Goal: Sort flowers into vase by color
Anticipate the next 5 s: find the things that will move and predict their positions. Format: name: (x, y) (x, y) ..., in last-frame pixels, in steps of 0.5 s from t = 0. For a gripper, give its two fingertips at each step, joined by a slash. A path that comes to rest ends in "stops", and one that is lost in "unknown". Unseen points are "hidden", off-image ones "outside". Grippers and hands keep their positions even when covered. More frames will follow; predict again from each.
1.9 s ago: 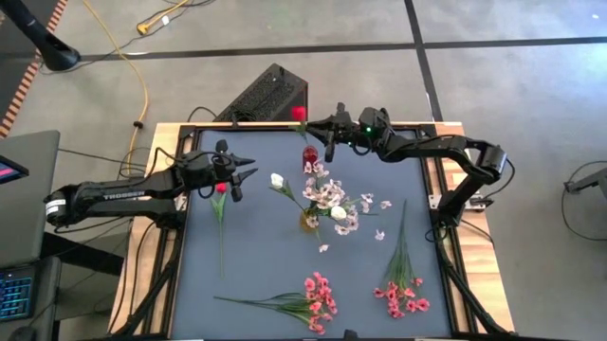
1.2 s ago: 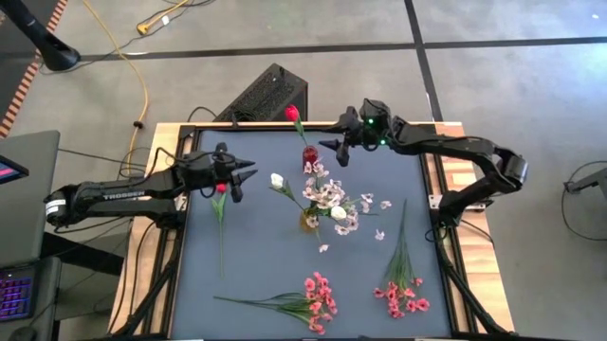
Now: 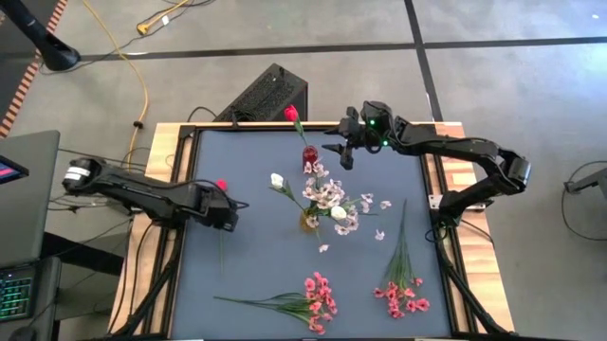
red tulip: (220, 214) (220, 213) (237, 193) (250, 165) (251, 134) (259, 132) (266, 142) (282, 142) (297, 139) (303, 136) (307, 136)
white tulip: (286, 191) (286, 191) (286, 191) (286, 191) (286, 191) (286, 191) (286, 191) (288, 190) (290, 188) (293, 183) (294, 180)
robot's left gripper: (213, 221)/(220, 223) (218, 224)/(224, 226) (225, 220)/(226, 220) (248, 179)/(248, 179) (246, 144)/(246, 144) (262, 154)/(262, 154) (277, 160)/(277, 160) (294, 150)/(294, 150) (299, 143)/(299, 143) (308, 137)/(308, 137) (308, 137)/(308, 137)
robot's right gripper: (322, 147)/(324, 134) (322, 147)/(324, 134) (322, 147)/(324, 134) (323, 151)/(325, 139) (324, 155)/(326, 143) (325, 156)/(327, 144) (325, 155)/(327, 143) (326, 155)/(328, 143) (334, 158)/(336, 147) stops

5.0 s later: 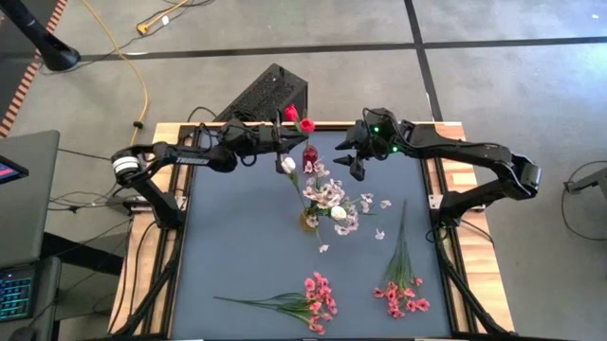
red tulip: (307, 136) (309, 136) (310, 140) (302, 150) stops
robot's left gripper: (308, 137)/(308, 137) (309, 139)/(309, 139) (309, 138)/(310, 142) (304, 141)/(306, 150) (295, 144)/(296, 152) (273, 141)/(276, 149) (262, 144)/(265, 152) (266, 154)/(268, 162) (265, 159)/(267, 167) stops
robot's right gripper: (334, 162)/(336, 150) (334, 162)/(336, 150) (334, 162)/(336, 150) (334, 162)/(336, 150) (334, 162)/(336, 150) (342, 164)/(344, 152) (365, 198)/(365, 186) (390, 230)/(386, 217) (409, 257)/(404, 243) (415, 266)/(403, 255) (415, 253)/(403, 246)

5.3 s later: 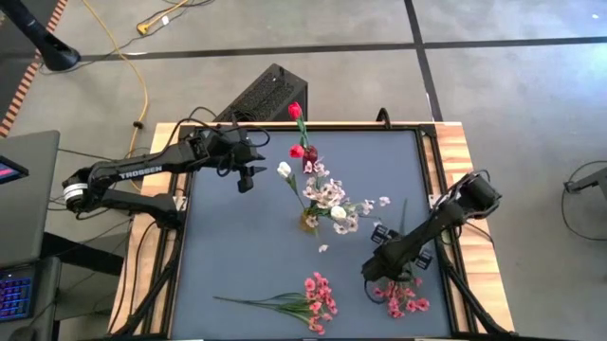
pink flower bunch: (401, 278) (401, 277) (398, 278) (395, 278) (392, 279) (405, 191) (417, 102) (377, 96) (343, 92) (339, 98) (339, 103)
robot's left gripper: (264, 160)/(265, 169) (264, 160)/(265, 169) (264, 160)/(266, 168) (265, 161)/(266, 169) (266, 161)/(267, 169) (266, 162)/(267, 171) (266, 162)/(267, 171) (264, 165)/(264, 174) (276, 166)/(276, 174) stops
robot's right gripper: (412, 244)/(401, 238) (409, 242)/(400, 238) (402, 247)/(402, 247) (385, 258)/(385, 257) (374, 257)/(373, 256) (369, 182)/(369, 182) (364, 107)/(364, 106) (339, 98)/(339, 97) (329, 117)/(329, 117) (321, 128)/(321, 128) (322, 131)/(323, 130)

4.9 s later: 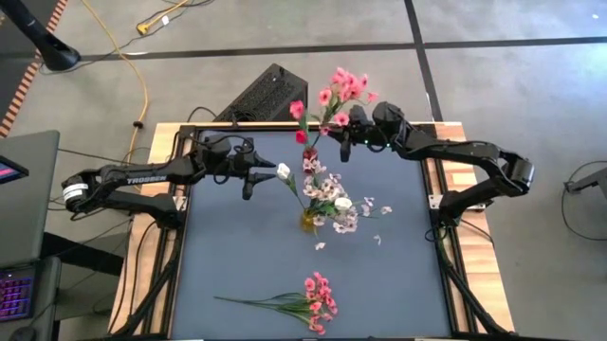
pink flower bunch: (340, 101) (339, 111) (339, 121) (333, 125) (323, 126) stops
robot's left gripper: (275, 167)/(275, 175) (275, 167)/(275, 175) (275, 167)/(275, 175) (275, 167)/(275, 175) (275, 170)/(275, 178) (275, 170)/(275, 179) (274, 171)/(274, 179) (274, 171)/(274, 179) (277, 188)/(276, 197) (275, 231)/(273, 240) (265, 246)/(262, 255)
robot's right gripper: (322, 129)/(322, 129) (322, 134)/(322, 132) (322, 136)/(325, 129) (319, 141)/(324, 130) (317, 146)/(322, 135) (324, 141)/(330, 130) (334, 134)/(340, 122) (346, 131)/(352, 119) (367, 138)/(378, 127) (376, 165)/(387, 152) (371, 193)/(381, 178)

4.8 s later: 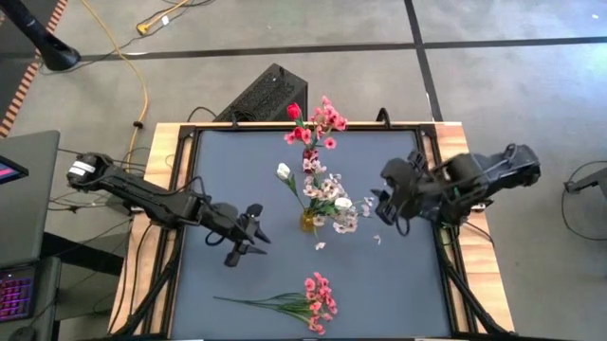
pink flower bunch: (297, 303) (297, 303) (297, 303) (297, 303) (297, 305) (298, 311) (298, 306) (307, 276) (275, 234) (267, 127) (258, 66)
robot's left gripper: (270, 243)/(266, 252) (264, 244)/(261, 254) (263, 264)/(260, 273) (261, 284)/(258, 294) (264, 295)/(261, 305) (257, 296)/(254, 305) (257, 295)/(257, 295) (263, 263)/(263, 263) (246, 218)/(246, 218) (251, 148)/(251, 148) (258, 93)/(258, 93)
robot's right gripper: (373, 189)/(383, 174) (369, 201)/(378, 185) (359, 216)/(368, 199) (362, 232)/(371, 215) (362, 233)/(371, 215) (364, 231)/(373, 214) (364, 231)/(373, 214) (366, 227)/(375, 210) (364, 209)/(373, 192) (389, 170)/(401, 155) (388, 167)/(399, 155)

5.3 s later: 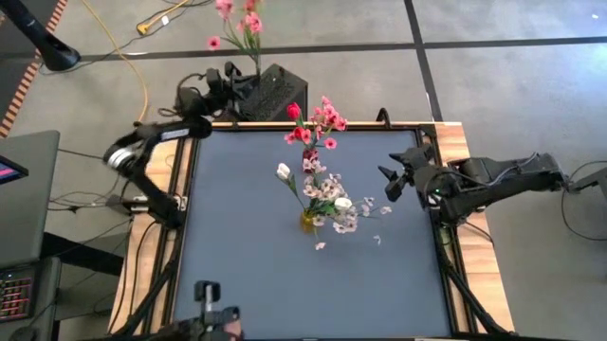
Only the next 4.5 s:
red tulip: (300, 125) (300, 125) (300, 125) (300, 126) (299, 128) (299, 130) (300, 132) (301, 141) stops
pink flower bunch: (247, 40) (264, 44) (280, 49) (296, 54) (307, 66) (314, 73) (318, 81) (321, 97) (325, 105) (324, 107)
robot's left gripper: (259, 78)/(259, 78) (284, 93)/(284, 93) (298, 86)/(298, 86) (305, 95)/(305, 95) (318, 115)/(318, 115) (315, 116)/(315, 116) (319, 119)/(319, 119) (316, 133)/(316, 133) (318, 138)/(318, 138) (317, 140)/(317, 140)
robot's right gripper: (379, 167)/(390, 155) (380, 163)/(391, 152) (376, 166)/(386, 155) (374, 168)/(384, 157) (370, 171)/(379, 159) stops

